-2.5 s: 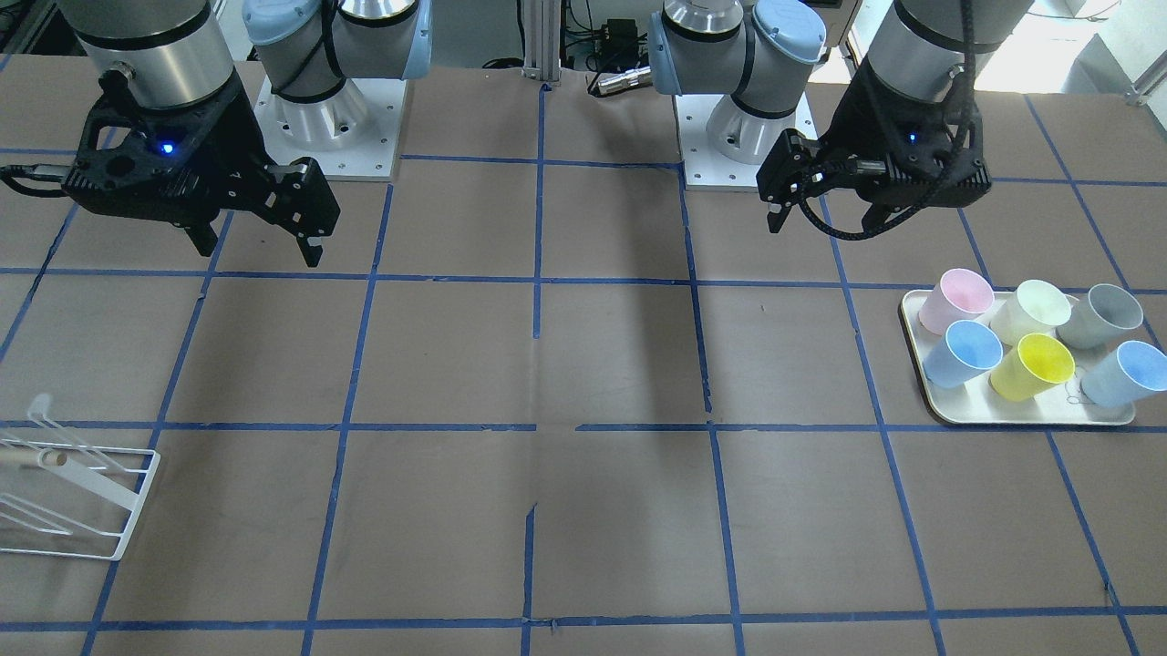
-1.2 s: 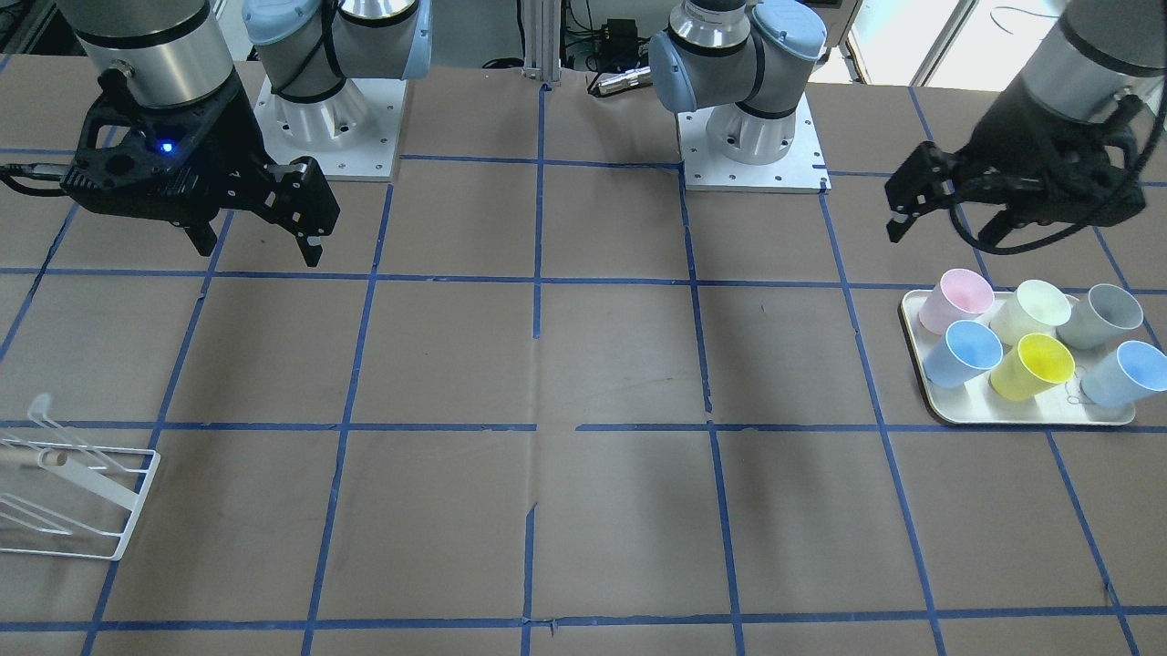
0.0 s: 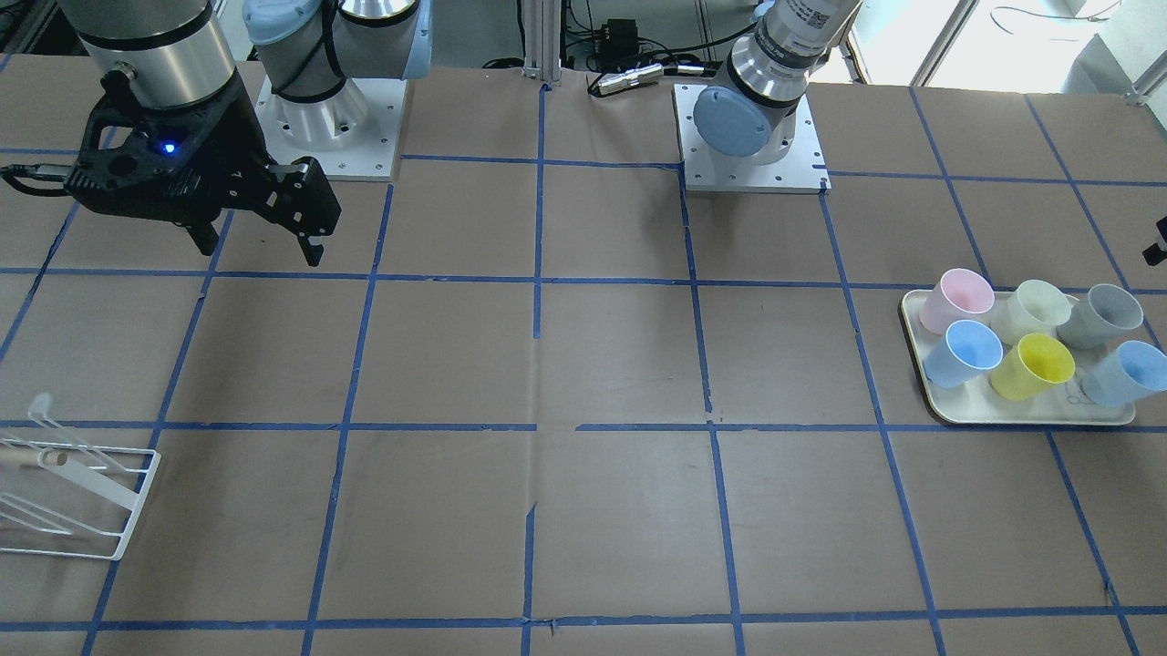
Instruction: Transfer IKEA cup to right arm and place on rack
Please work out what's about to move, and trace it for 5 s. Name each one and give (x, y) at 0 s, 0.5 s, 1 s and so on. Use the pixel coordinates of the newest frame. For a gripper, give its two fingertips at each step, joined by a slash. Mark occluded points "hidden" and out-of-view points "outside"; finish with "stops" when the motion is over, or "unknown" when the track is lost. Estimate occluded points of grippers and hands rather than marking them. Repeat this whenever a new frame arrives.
grey plastic cup: (1100, 317) (1100, 317) (1100, 317) (1100, 317) (1100, 317) (1106, 312) (1118, 305) (1129, 297) (1111, 288) (1070, 277) (1014, 267)
robot's left gripper: outside/(1148, 260) outside/(1142, 298) outside/(1125, 317) (1162, 324)/(1113, 318) (1145, 322)/(1105, 315) (1128, 317)/(1109, 313) (1120, 313)/(1119, 312) (1142, 305)/(1140, 305) outside outside (1033, 282)/(1032, 281)
robot's right gripper: (312, 258)/(218, 249) (312, 258)/(218, 249) (312, 258)/(218, 249) (312, 258)/(218, 249) (312, 258)/(218, 249) (312, 258)/(217, 249) (312, 258)/(217, 249) (312, 258)/(217, 249) (312, 258)/(217, 249) (310, 258)/(216, 249) (292, 240)/(203, 231)

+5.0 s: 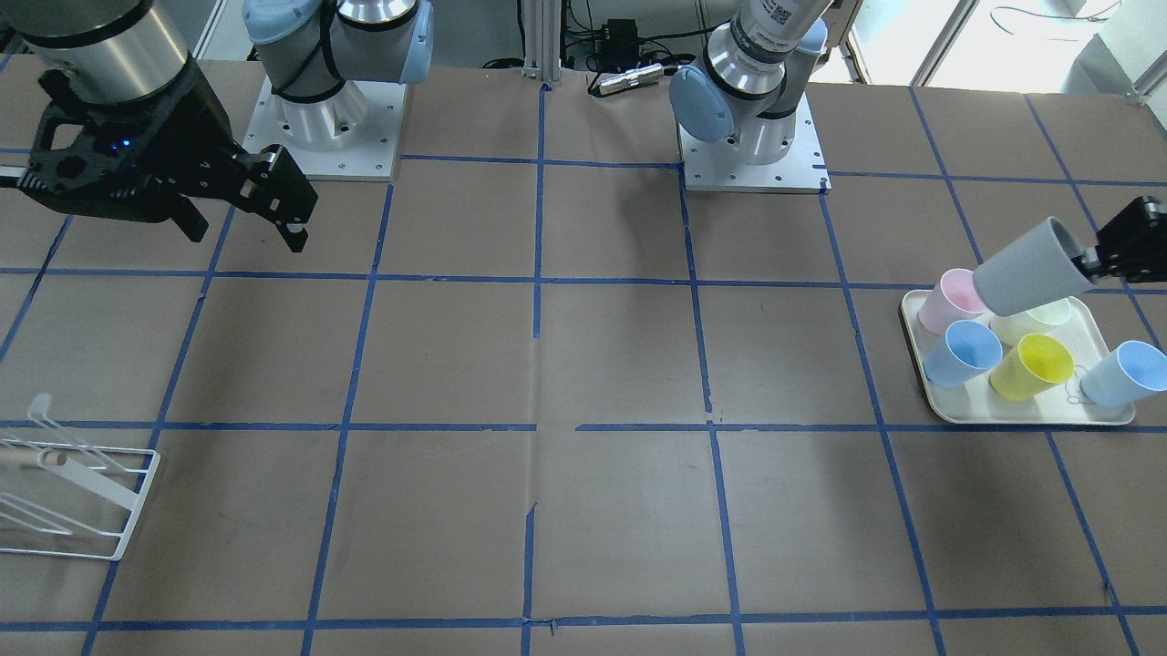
grey plastic cup: (1032, 268) (824, 257) (626, 243) (552, 207) (479, 171) (408, 136) (395, 122) (381, 108) stops
robot's left gripper: (1052, 278)/(1051, 277) (820, 292)/(819, 291) (641, 263)/(641, 261) (508, 220)/(507, 218) (460, 198)/(460, 196) (421, 168)/(422, 166) (404, 147)/(404, 145) (396, 140)/(396, 137) (395, 140)/(395, 138) (395, 139)/(395, 136) (395, 148)/(396, 111)
robot's right gripper: (297, 243)/(207, 234) (247, 213)/(178, 203) (264, 172)/(229, 166) (303, 132)/(292, 127) (304, 128)/(313, 127) (307, 126)/(325, 124) (344, 119)/(353, 119) (379, 106)/(382, 110) (378, 112)/(381, 118) stops

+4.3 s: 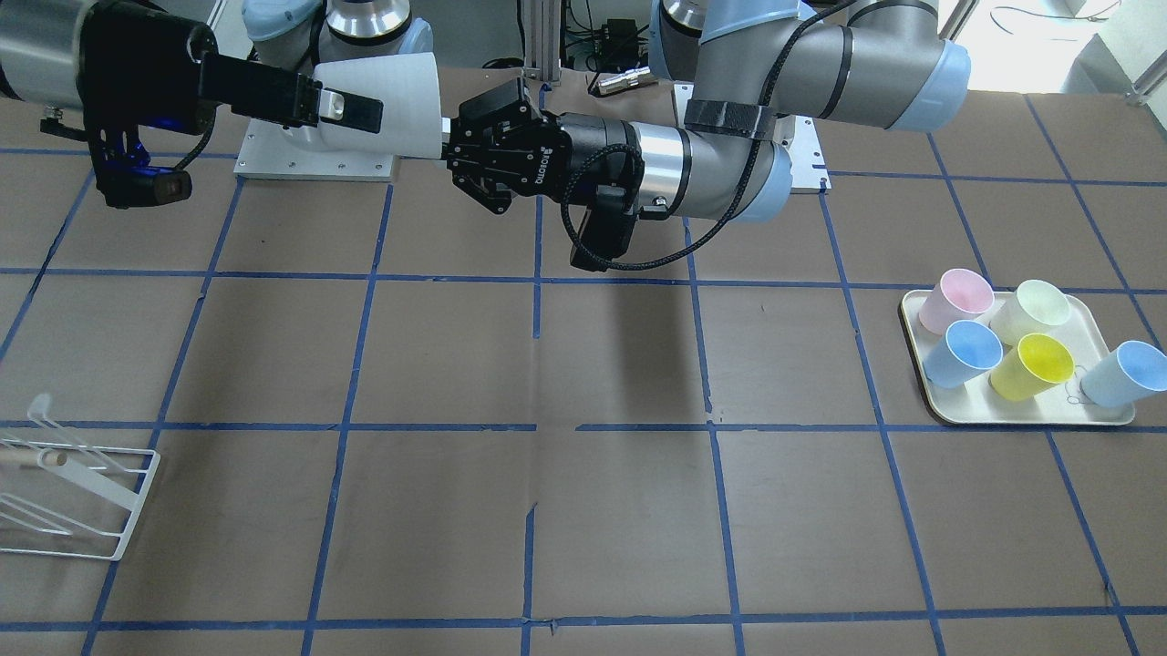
grey plastic cup: (379, 106) (376, 106) (370, 109) (321, 152) (251, 207) (153, 280) (70, 345) (32, 384) (44, 397) (55, 411) (63, 416)
robot's left gripper: (395, 139)/(395, 137) (394, 139)/(394, 134) (411, 167)/(415, 99) (472, 196)/(481, 120) (613, 249)/(610, 186) (713, 276)/(676, 237) (807, 285)/(744, 267) (851, 254)/(767, 248) (837, 236)/(746, 227) (859, 234)/(768, 227) (862, 238)/(772, 232)
robot's right gripper: (379, 115)/(382, 120) (383, 115)/(385, 120) (374, 117)/(377, 122) (327, 144)/(328, 149) (269, 214)/(240, 215) (185, 284)/(134, 279) (87, 347)/(26, 342) (49, 388)/outside (62, 401)/(0, 400) (76, 412)/(16, 411) (81, 410)/outside

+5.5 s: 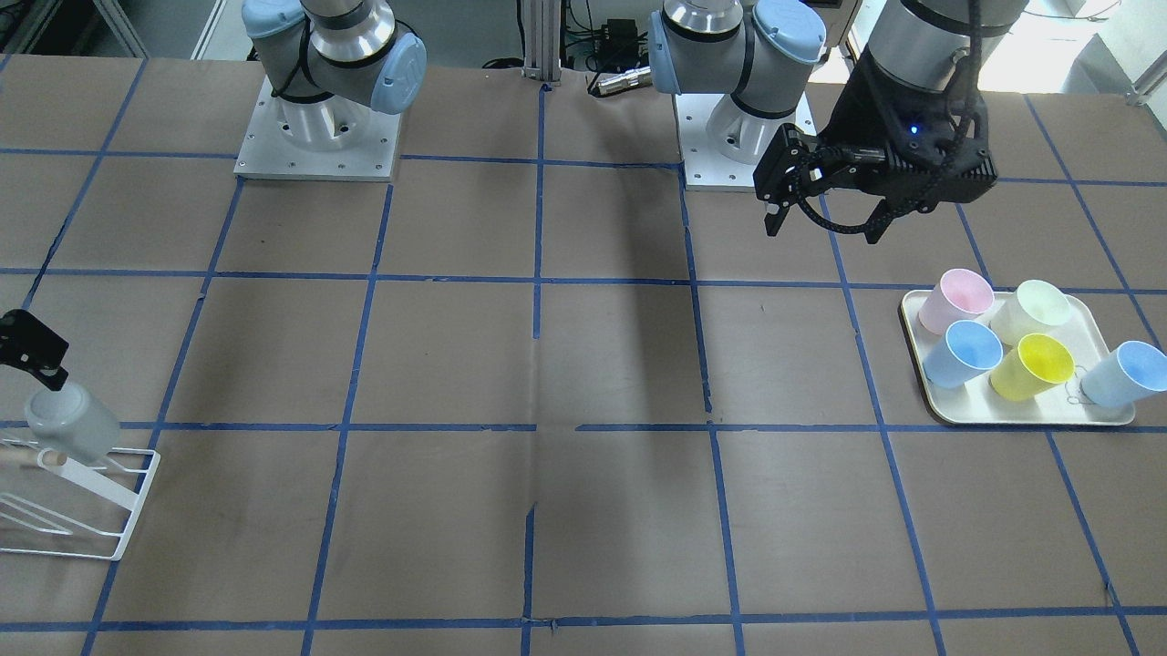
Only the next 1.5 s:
robot's right gripper: (61, 384)/outside (60, 281)/outside (187, 237)/(89, 234) (332, 218)/(237, 214)

